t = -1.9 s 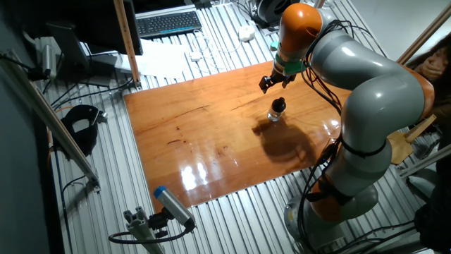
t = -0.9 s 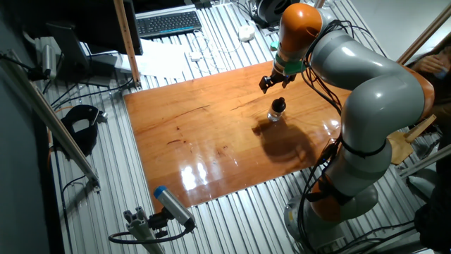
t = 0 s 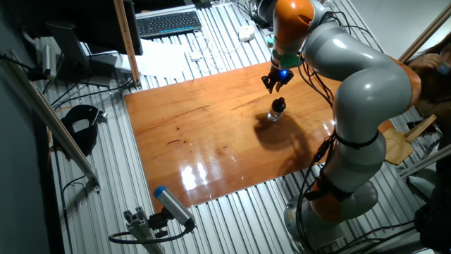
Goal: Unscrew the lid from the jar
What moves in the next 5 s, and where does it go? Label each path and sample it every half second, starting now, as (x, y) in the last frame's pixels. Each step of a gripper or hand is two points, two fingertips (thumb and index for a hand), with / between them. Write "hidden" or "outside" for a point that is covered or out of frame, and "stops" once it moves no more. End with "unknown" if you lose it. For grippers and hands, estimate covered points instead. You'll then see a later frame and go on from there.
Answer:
black two-finger gripper: (271, 93)/(277, 92) (273, 92)/(275, 92) (273, 92)/(275, 92) (273, 92)/(275, 92) (273, 92)/(275, 92) (273, 91)/(283, 91) (276, 91)/(294, 91) (277, 93)/(294, 92) (277, 92)/(295, 92) (275, 95)/(296, 95) (274, 97)/(295, 97)
human hand: (435, 66)/(440, 60) (438, 58)/(444, 51) (444, 69)/(450, 71) (428, 93)/(431, 87) outside (437, 68)/(443, 62) stops

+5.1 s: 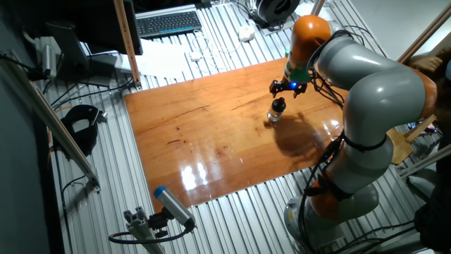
black two-finger gripper: (273, 97)/(295, 97) (271, 99)/(292, 99) (271, 101)/(291, 101) (270, 102)/(291, 103) (270, 103)/(290, 104) (269, 104)/(289, 105) (268, 105)/(289, 106) (268, 105)/(289, 106) (273, 107)/(283, 108) stops
human hand: (435, 68)/(442, 61) (435, 69)/(442, 62) (435, 70)/(442, 63) (435, 72)/(441, 65) (433, 74)/(439, 68) (430, 76)/(436, 71) (429, 79)/(434, 75) outside outside outside (291, 118)/(286, 107)

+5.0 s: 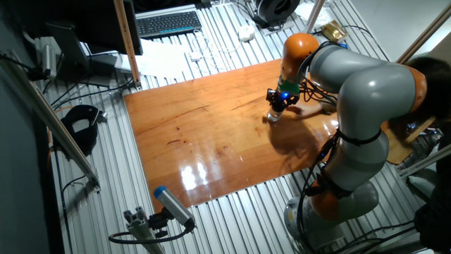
human hand: (291, 118)/(286, 107) (274, 121)/(270, 111) stops

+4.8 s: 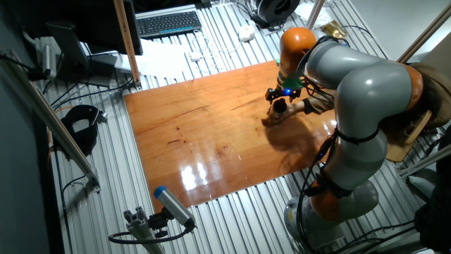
black two-finger gripper: (270, 104)/(290, 102) (270, 101)/(290, 103) (270, 99)/(290, 103) (270, 96)/(289, 103) (271, 95)/(289, 104) (272, 94)/(288, 106) (274, 94)/(287, 107) (276, 94)/(286, 109) stops

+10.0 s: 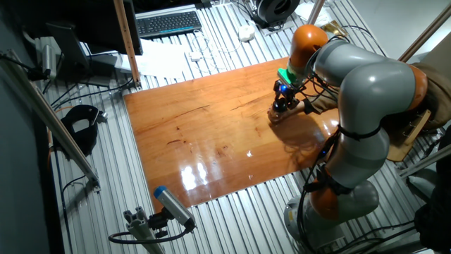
human hand: (273, 121)/(268, 113) (273, 121)/(268, 113) (273, 121)/(268, 113) (273, 121)/(269, 113) (274, 121)/(269, 113) (274, 121)/(269, 113) (275, 121)/(269, 113) (279, 121)/(274, 111) (288, 118)/(285, 108) (293, 113)/(290, 107) outside

